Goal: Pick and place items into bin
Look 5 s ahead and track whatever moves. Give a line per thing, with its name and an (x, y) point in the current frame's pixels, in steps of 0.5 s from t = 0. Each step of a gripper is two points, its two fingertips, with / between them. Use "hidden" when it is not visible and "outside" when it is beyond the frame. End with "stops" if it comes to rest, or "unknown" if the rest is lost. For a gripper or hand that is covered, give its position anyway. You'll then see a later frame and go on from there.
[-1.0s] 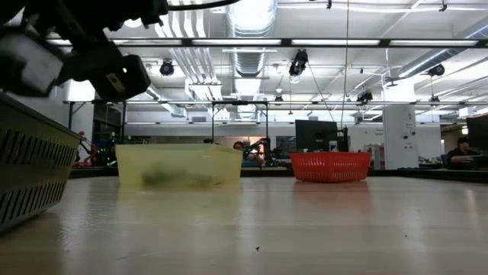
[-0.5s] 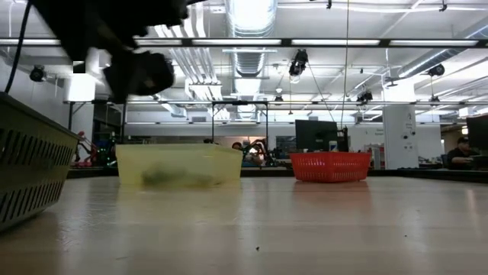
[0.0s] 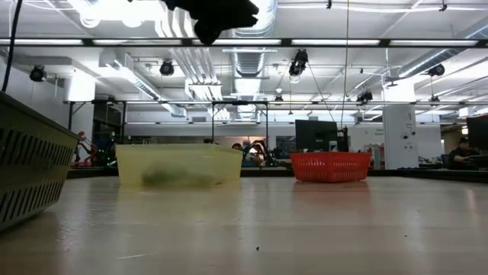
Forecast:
robot's left gripper: (252, 20)/(252, 11) (214, 7)/(214, 7) (153, 5)/(153, 5) (135, 37)/(135, 37) (124, 34)/(124, 34) (122, 40)/(122, 40) (123, 41)/(123, 41) (126, 58)/(126, 58) (123, 81)/(123, 81) stops
robot's right gripper: outside outside outside/(304, 5) outside/(303, 10) outside (272, 28)/(272, 28) (353, 33)/(353, 33) (382, 55)/(382, 55) (385, 70)/(385, 70) (382, 73)/(382, 73) (382, 73)/(382, 73)

